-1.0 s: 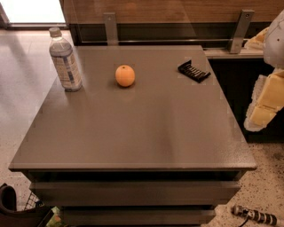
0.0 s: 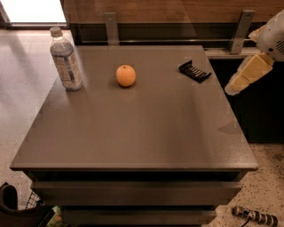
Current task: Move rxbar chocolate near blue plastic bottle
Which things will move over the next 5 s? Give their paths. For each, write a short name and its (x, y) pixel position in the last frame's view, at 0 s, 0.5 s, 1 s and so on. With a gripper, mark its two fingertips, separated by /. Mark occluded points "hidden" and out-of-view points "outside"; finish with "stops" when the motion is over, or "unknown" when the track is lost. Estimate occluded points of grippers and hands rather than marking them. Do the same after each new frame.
black rxbar chocolate bar: (194, 72) (194, 72) (194, 72) (194, 72) (194, 72) (193, 72) (190, 71) (188, 70) (187, 70) (188, 66) (193, 55)
robot gripper: (229, 91)/(250, 36) (210, 78)/(241, 41) (199, 79)/(232, 50) (193, 81)/(225, 55) (188, 84)/(216, 59) (183, 84)/(207, 61) (177, 83)/(198, 63) (179, 78)/(191, 65) (181, 74)/(188, 66) (183, 70)/(189, 62) (189, 58)/(195, 48)

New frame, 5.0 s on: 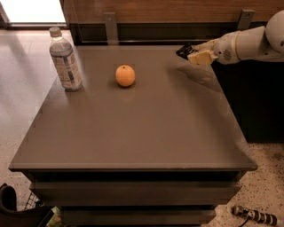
black rxbar chocolate bar: (193, 55) (189, 51) (184, 47) (148, 62) (118, 74) (94, 85) (84, 91) (81, 93) (79, 95) (85, 103) (87, 106)
robot gripper: (189, 58)/(195, 48) (183, 55)/(190, 44) (177, 52)/(186, 39) (143, 68)/(151, 53) (114, 82)/(120, 66) (93, 91)/(96, 76) (83, 96)/(84, 81) (81, 98)/(80, 83) (79, 101)/(79, 86) (83, 113)/(85, 73) (101, 107)/(111, 61)

